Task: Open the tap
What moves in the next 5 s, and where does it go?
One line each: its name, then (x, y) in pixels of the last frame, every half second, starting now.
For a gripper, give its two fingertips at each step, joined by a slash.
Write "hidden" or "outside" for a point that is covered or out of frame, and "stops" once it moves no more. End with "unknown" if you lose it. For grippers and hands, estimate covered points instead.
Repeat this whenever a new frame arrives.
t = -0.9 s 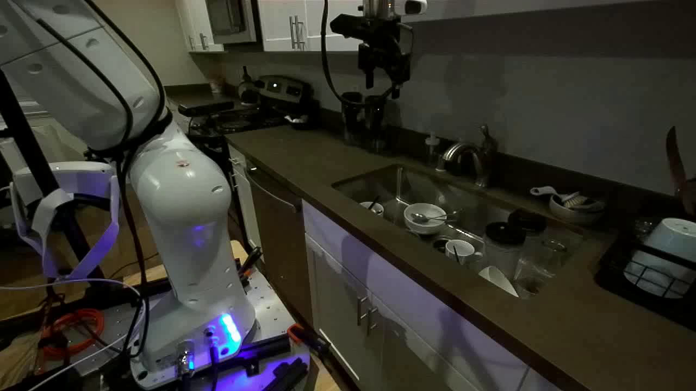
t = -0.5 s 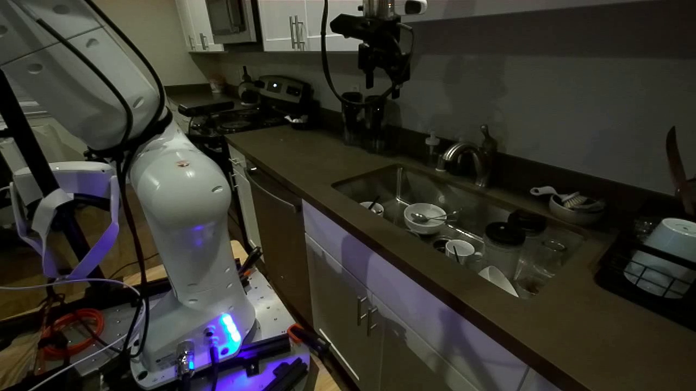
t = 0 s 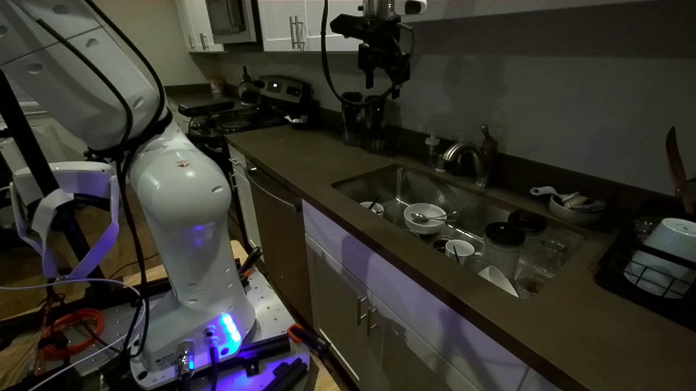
gripper: (395, 98)/(371, 89) (395, 100)/(372, 90) (401, 133)/(379, 122) (406, 153)/(386, 141) (430, 144)/(409, 134) (458, 141)/(435, 135) (485, 131)/(461, 126) (478, 125)/(461, 122) (480, 120)/(475, 119) (478, 120)/(477, 120) (476, 126)/(475, 126)

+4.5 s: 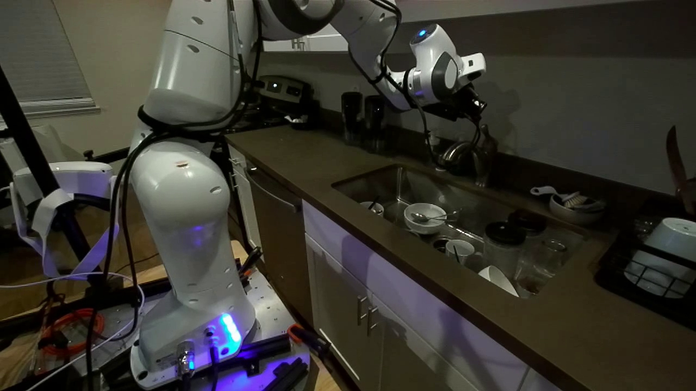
gripper: (478, 120)/(477, 120) (475, 126)/(475, 126) (475, 128)/(474, 128) (479, 131)/(478, 131) (483, 134)/(482, 134) (484, 134)/(483, 133) (485, 134)/(484, 134) (487, 133)/(486, 133) (490, 129)/(489, 129) stops

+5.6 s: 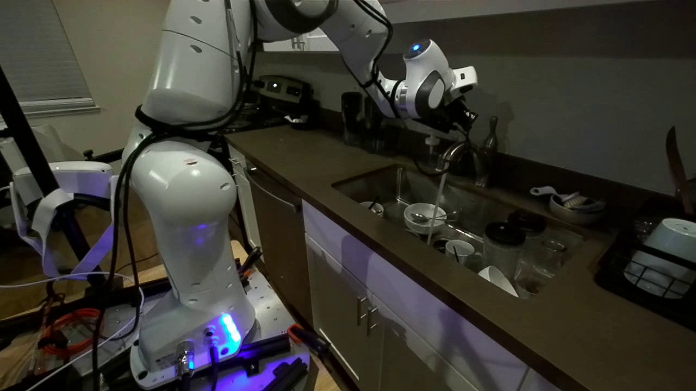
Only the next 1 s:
gripper: (469, 129)/(468, 129) (443, 127)/(442, 126) (430, 128)/(429, 127)

